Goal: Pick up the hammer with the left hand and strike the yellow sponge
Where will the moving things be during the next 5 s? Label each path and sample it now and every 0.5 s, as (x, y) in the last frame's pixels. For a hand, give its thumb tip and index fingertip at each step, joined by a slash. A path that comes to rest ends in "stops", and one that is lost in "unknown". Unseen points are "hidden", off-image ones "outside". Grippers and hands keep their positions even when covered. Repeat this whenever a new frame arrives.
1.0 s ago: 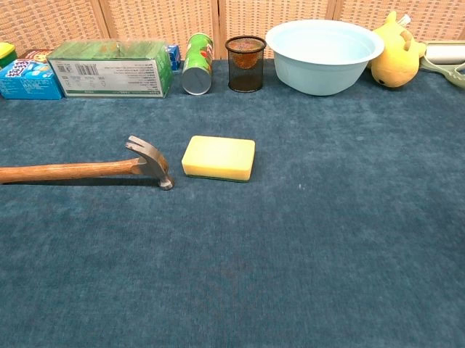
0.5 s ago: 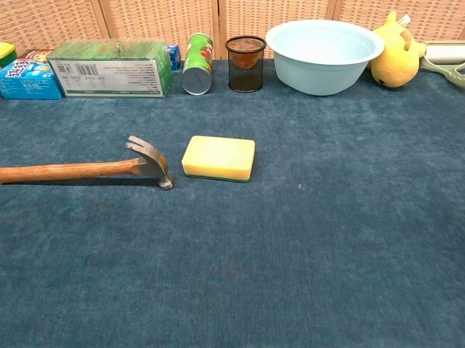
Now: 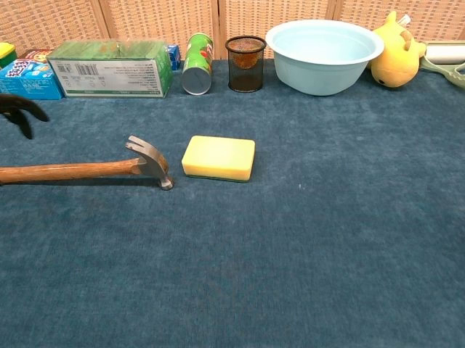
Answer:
claw hammer with wooden handle: (89, 169) (89, 169) (89, 169) (93, 168) (94, 123) (85, 98) (112, 101) (139, 124) (133, 112) (133, 126) (105, 118)
five-fingered robot hand: (2, 183)/(49, 120) (77, 182)/(108, 131) (110, 181)/(130, 144) (118, 180)/(134, 171) (110, 143)/(132, 136) (96, 121)/(118, 110) (125, 122)/(143, 115) (153, 143)/(166, 138) (150, 134)/(163, 126) (157, 145)/(169, 139) (139, 135)/(152, 129)

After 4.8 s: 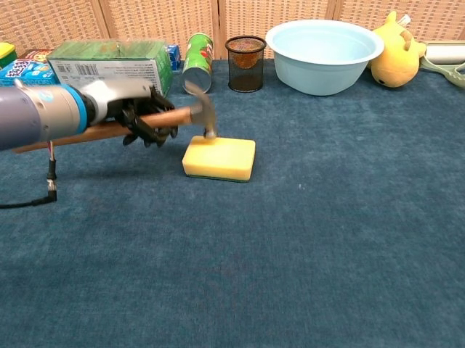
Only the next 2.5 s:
claw hammer with wooden handle: (122, 126) (78, 106) (78, 129) (85, 148) (90, 162) (89, 162)
five-fingered robot hand: (161, 142)/(174, 136) (105, 125)/(118, 118) (100, 145)/(116, 138) (72, 150)/(92, 99) (50, 154)/(73, 67) outside

